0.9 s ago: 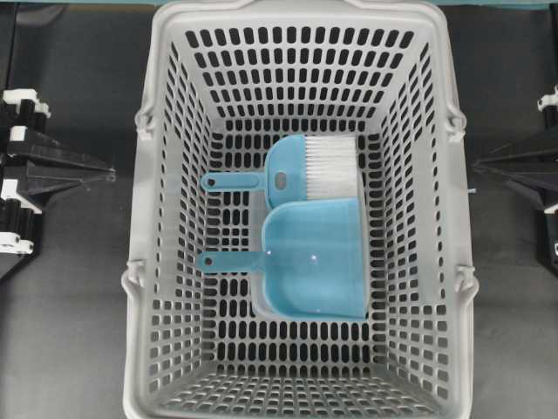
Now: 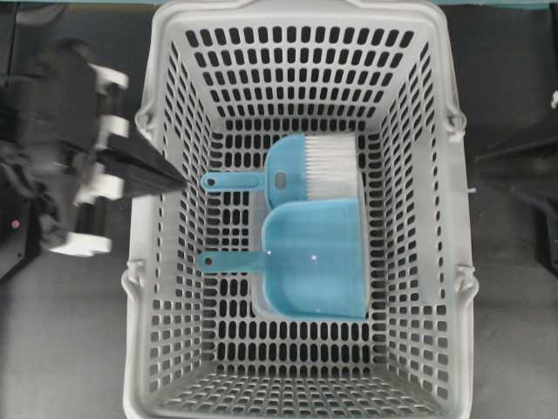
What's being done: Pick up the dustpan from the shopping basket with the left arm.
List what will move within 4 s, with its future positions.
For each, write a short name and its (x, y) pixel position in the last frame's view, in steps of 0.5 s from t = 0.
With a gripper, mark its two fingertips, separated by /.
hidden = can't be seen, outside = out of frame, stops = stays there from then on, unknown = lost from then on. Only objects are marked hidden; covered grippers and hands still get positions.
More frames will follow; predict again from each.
blue plastic dustpan: (302, 259) (302, 259) (302, 259) (302, 259) (304, 256) (312, 225) (314, 212) (308, 208) (301, 210)
robot's left gripper: (191, 184)/(190, 191) (231, 198)/(229, 220) (258, 209)/(255, 275) (245, 229)/(244, 287) (252, 248)/(251, 271) (257, 224)/(256, 252) (248, 213)/(247, 242) (244, 207)/(244, 236) (238, 209)/(239, 238)
robot's right gripper: (492, 192)/(489, 159) (498, 218)/(491, 141) (519, 214)/(511, 135) (513, 215)/(506, 139) (513, 215)/(506, 139) (512, 216)/(505, 140) (514, 214)/(507, 139) stops

